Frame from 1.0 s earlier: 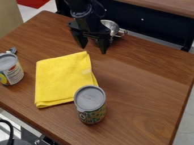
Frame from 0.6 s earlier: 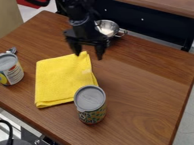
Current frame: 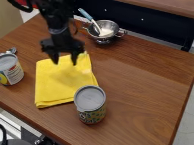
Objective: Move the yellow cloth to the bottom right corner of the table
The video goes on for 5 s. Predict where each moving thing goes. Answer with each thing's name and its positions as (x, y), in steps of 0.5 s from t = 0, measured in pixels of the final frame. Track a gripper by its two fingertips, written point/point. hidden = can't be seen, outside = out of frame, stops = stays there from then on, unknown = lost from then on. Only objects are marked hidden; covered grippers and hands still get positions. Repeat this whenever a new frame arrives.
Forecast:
yellow cloth: (64, 79) (64, 79) (66, 78) (68, 74) (67, 72) (63, 74) (56, 81) (51, 86) (49, 87) (50, 86) (50, 86)
black robot gripper: (56, 64)/(75, 65) (53, 75)/(59, 75) (60, 78)/(64, 78) (63, 72)/(65, 73) (63, 69)/(65, 70) (59, 71)/(61, 72) (51, 78)/(53, 78) (46, 83)/(48, 84) (44, 82)/(46, 83) (45, 75)/(47, 76) (44, 71)/(47, 72)

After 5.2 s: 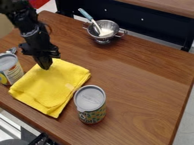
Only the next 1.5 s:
black robot gripper: (44, 69)/(47, 70) (46, 61)/(54, 63) (55, 53)/(68, 57) (64, 46)/(82, 52)

